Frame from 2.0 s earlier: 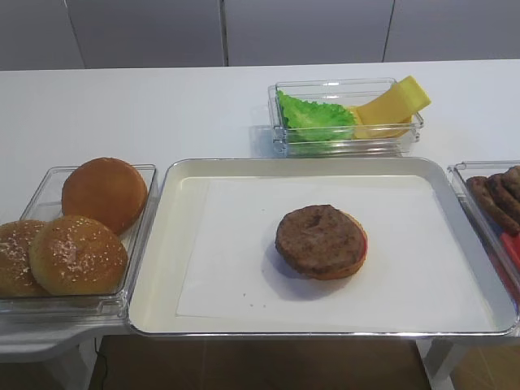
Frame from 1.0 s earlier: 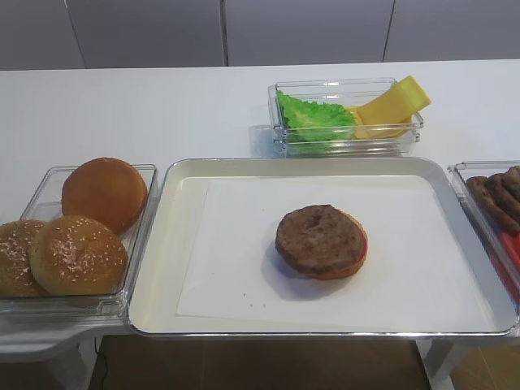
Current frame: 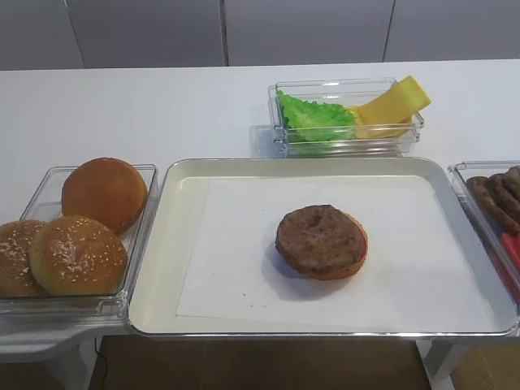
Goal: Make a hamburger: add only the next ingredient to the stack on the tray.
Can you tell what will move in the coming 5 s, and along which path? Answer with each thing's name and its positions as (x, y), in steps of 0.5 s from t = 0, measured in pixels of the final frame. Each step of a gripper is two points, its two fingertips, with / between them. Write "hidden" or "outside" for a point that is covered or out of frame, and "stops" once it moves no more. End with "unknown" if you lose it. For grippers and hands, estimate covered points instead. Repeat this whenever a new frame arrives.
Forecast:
yellow cheese slice: (392, 106) (392, 106) (392, 106) (392, 106) (392, 106) (392, 106) (392, 106) (392, 106) (396, 103) (405, 98) (391, 125)
robot's right gripper: outside outside (499, 102)/outside (442, 90)/(482, 94) (415, 86)/(448, 90) (407, 102)/(432, 105) (410, 100)/(427, 102) (417, 100)/(418, 100) (418, 96)/(419, 96) (424, 85)/(425, 85) (438, 52)/(439, 52)

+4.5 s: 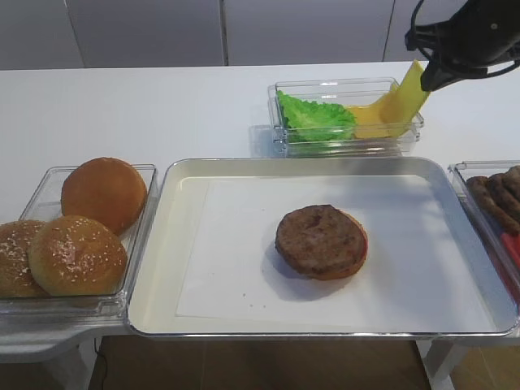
yellow cheese slice: (405, 98) (390, 126) (376, 153) (361, 181) (294, 209) (292, 222) (307, 227) (315, 232) (321, 236) stops
robot's right gripper: (424, 84)/(425, 84) (439, 51)/(440, 51) (456, 75)/(457, 75) (384, 153)/(385, 153) (291, 188)/(292, 188) (315, 204)/(316, 204) (349, 204)/(350, 204) (354, 217)/(355, 217) (360, 222)/(361, 221) (345, 224)/(391, 211) (429, 195)/(471, 183)

